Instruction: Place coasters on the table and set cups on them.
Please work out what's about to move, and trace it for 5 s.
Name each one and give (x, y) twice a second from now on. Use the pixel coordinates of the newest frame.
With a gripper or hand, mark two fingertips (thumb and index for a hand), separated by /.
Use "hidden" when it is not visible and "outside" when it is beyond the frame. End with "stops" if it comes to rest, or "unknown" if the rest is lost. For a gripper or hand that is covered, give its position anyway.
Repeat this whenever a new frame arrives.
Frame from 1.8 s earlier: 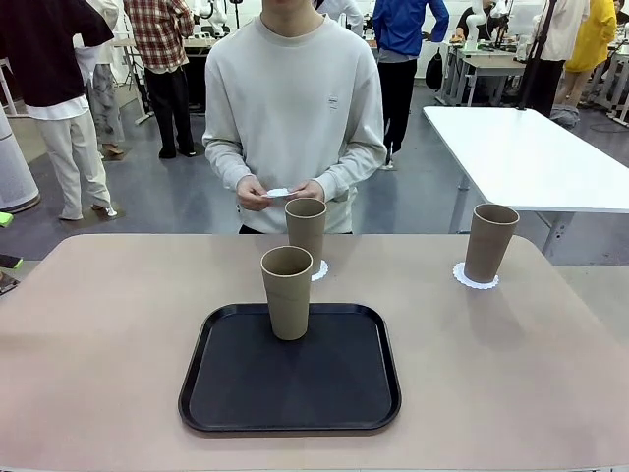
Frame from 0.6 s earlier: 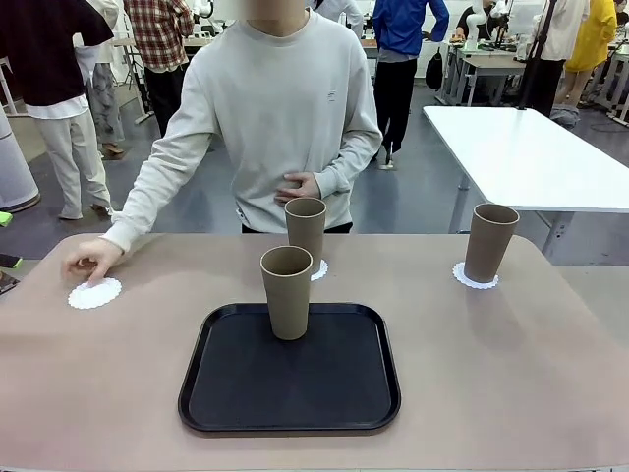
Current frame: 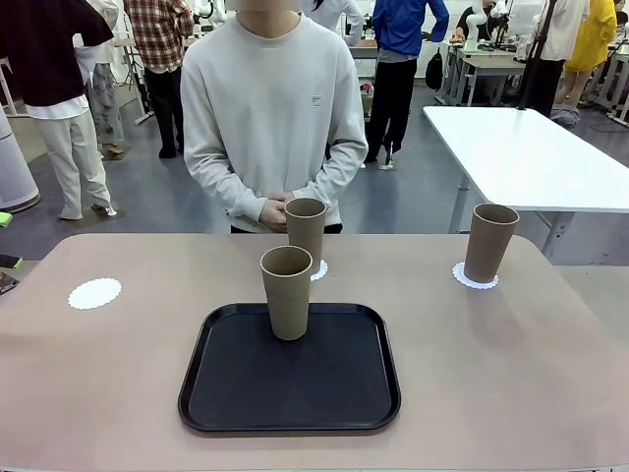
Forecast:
hand on the left: (288, 206)/(292, 219) (286, 208)/(291, 222) (285, 209)/(290, 223) (288, 211)/(293, 224) (292, 215)/(296, 228) (294, 225)/(297, 236) stops
hand on the right: (282, 195)/(272, 202) (280, 195)/(270, 201) (280, 196)/(269, 201) (288, 200)/(278, 207) (294, 203)/(285, 211) outside outside outside outside outside outside
robot's left gripper: (8, 223)/(19, 263) (12, 226)/(21, 263) (88, 228)/(85, 233) (144, 251)/(145, 235) (189, 266)/(192, 242) (192, 268)/(195, 244) (215, 236)/(218, 206) (220, 262)/(229, 241) (234, 294)/(249, 272) (233, 300)/(249, 276) (241, 302)/(258, 276)

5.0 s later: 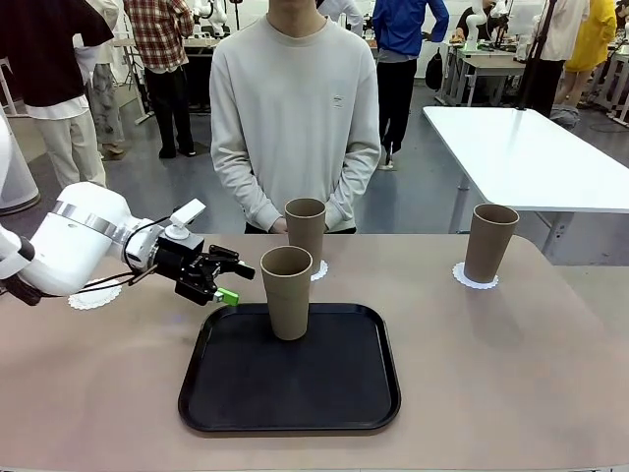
brown cup: (287, 292) (287, 292) (287, 292) (287, 293) (288, 295) (288, 291) (297, 232) (297, 213) (215, 188) (112, 158) (10, 128)
robot's left gripper: (241, 302)/(258, 276) (250, 304)/(268, 278) (263, 308)/(283, 282) (278, 315)/(299, 289) (303, 313)/(303, 313) (286, 318)/(306, 296) (305, 252)/(318, 225) (304, 242)/(314, 216) (182, 179)/(188, 157) (60, 135)/(61, 122) (22, 140)/(18, 134)

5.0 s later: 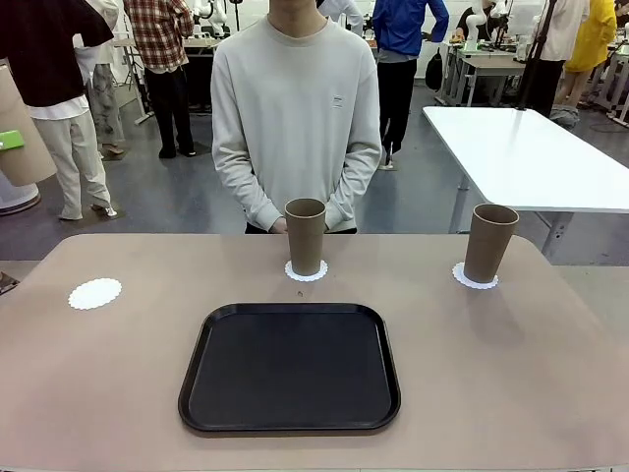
brown cup: (10, 128) (18, 150) (19, 154) (41, 168) (67, 201) (73, 214) (74, 227) (76, 248) (76, 252) (76, 256) (78, 260)
robot's left gripper: (22, 140)/(18, 134) (36, 163)/(27, 158) (35, 161)/(27, 157) (63, 178)/(56, 174) (86, 222)/(85, 210) (87, 234)/(87, 221) (89, 241)/(91, 228) (85, 267)/(90, 248) (85, 271)/(93, 251) (86, 275)/(94, 255) (86, 279)/(95, 259)

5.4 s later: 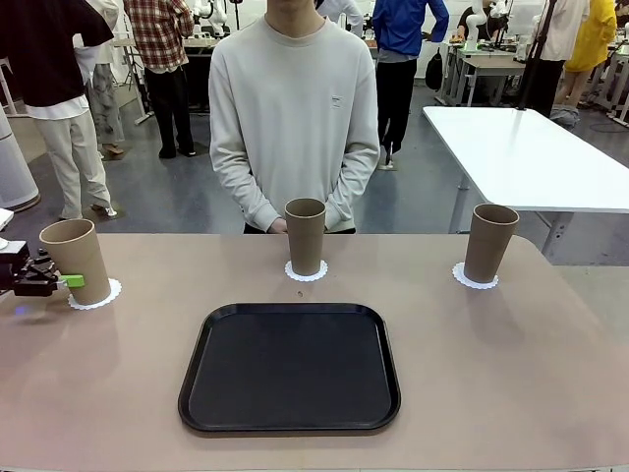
robot's left gripper: (84, 280)/(94, 258) (83, 283)/(94, 261) (79, 294)/(91, 270) (68, 298)/(81, 274) (43, 297)/(53, 270) (20, 240)/(13, 210) (33, 227)/(15, 197) (13, 251)/(0, 215) (5, 258)/outside (6, 259)/outside (6, 264)/outside

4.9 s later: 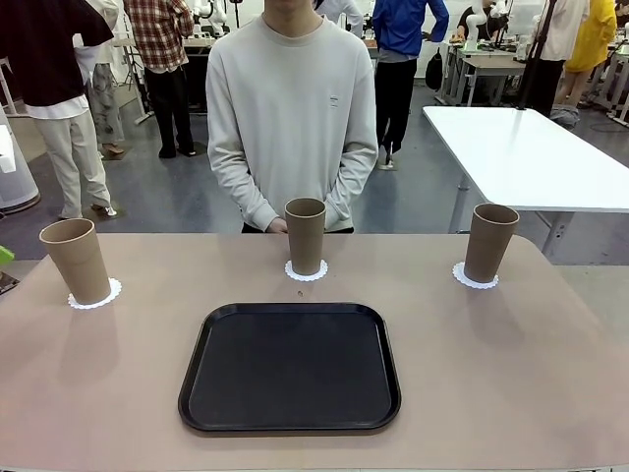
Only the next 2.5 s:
robot's left gripper: (6, 259)/outside (2, 256)/(3, 251) (7, 215)/(10, 233) outside outside outside

